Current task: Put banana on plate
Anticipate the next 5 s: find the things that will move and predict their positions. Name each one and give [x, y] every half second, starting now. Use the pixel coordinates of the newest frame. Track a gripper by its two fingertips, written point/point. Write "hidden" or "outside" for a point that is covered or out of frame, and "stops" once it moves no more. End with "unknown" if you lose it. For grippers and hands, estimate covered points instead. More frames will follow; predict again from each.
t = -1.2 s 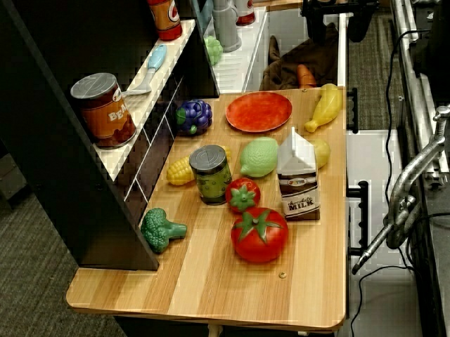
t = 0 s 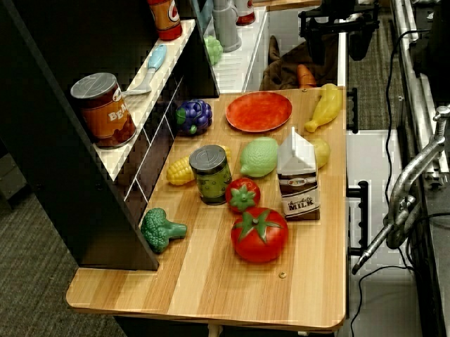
yellow toy banana: [326, 107] [326, 107] [326, 107] [326, 107] [326, 107] [326, 107] [326, 108] [326, 108] [331, 102] [320, 97] [299, 90]
black robot gripper: [319, 63]/[356, 60] [313, 71]/[351, 68] [308, 78]/[345, 75] [306, 85]/[344, 82] [307, 92]/[344, 89] [308, 98]/[345, 96] [310, 105]/[345, 102] [312, 109]/[345, 107] [317, 104]/[346, 102] [307, 99]/[333, 96] [286, 93]/[313, 89]

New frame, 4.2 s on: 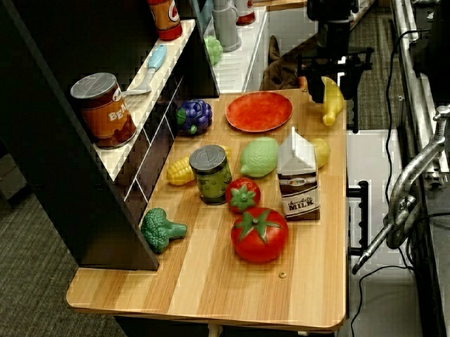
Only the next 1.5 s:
yellow toy banana: [333, 100] [311, 94] [290, 88] [272, 86]
black robot gripper: [319, 103]/[346, 100] [299, 97]/[325, 93] [278, 91]/[304, 86] [261, 90]/[285, 84]

